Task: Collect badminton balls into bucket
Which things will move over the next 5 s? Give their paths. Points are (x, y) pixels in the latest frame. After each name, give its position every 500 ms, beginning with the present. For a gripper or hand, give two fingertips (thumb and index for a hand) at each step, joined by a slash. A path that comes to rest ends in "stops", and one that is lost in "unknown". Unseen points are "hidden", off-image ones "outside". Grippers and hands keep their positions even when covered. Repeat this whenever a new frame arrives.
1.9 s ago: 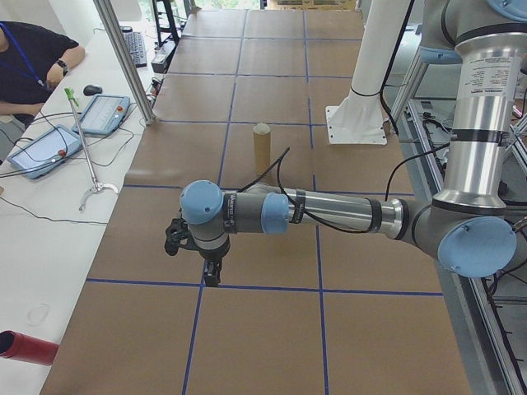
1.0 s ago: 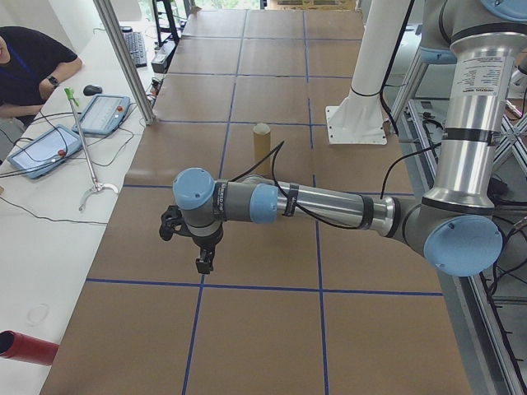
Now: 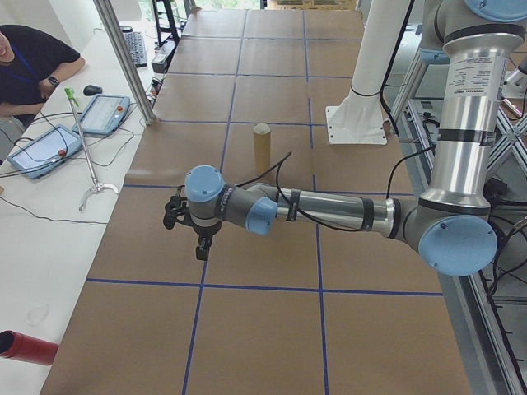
black robot gripper: (201, 260)/(203, 256) (233, 244)/(236, 240) (247, 230)/(250, 227) (259, 217)/(262, 213) (269, 206)/(273, 202) stops
human hand with wristwatch on the right: (39, 88)/(41, 97) (35, 84)/(37, 93) (32, 82)/(34, 92) (29, 80)/(31, 91) (29, 81)/(32, 91) (43, 91)/(47, 98) (47, 93)/(52, 100) (51, 94)/(56, 101) (40, 82)/(41, 87) (27, 67)/(23, 70) (43, 88)/(46, 94)

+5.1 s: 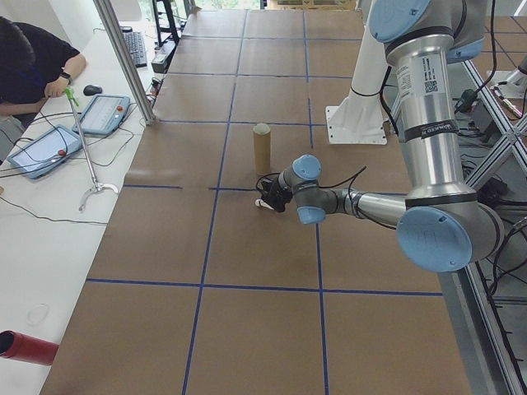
white shuttlecock: (266, 204) (272, 194) (277, 184) (273, 165) (269, 146) (263, 128) (256, 114) (259, 113) (261, 112) (263, 115) (262, 122)
black robot gripper: (271, 207)/(273, 203) (275, 195)/(277, 192) (278, 183)/(280, 180) (273, 162)/(276, 160) (269, 142)/(271, 140) (262, 123)/(265, 120) (255, 108)/(257, 107) (257, 108)/(260, 106) (259, 107)/(262, 106) (261, 109)/(263, 107) (263, 112)/(265, 109)
human hand on the left: outside outside (66, 67)/(71, 65) (68, 72)/(73, 70) (71, 76)/(76, 74) (72, 79)/(77, 78) (70, 78)/(75, 78) stops
human hand with wristwatch on the right: (45, 91)/(49, 97) (60, 79)/(61, 86) (74, 68)/(72, 75) (75, 69)/(73, 76) (77, 70)/(74, 77) (77, 71)/(74, 77) (75, 70)/(73, 77) stops

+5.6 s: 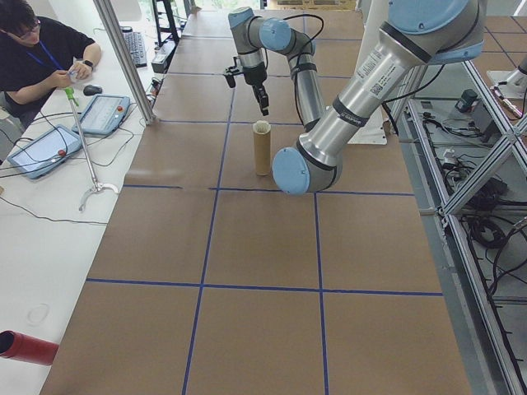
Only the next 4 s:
black robot gripper: (264, 115)/(267, 112) (257, 115)/(259, 112) (248, 120)/(250, 116) (228, 171)/(230, 167) (214, 221)/(217, 217) (229, 262)/(231, 257) (236, 285)/(238, 280) (236, 292)/(239, 286) (236, 298)/(240, 292)

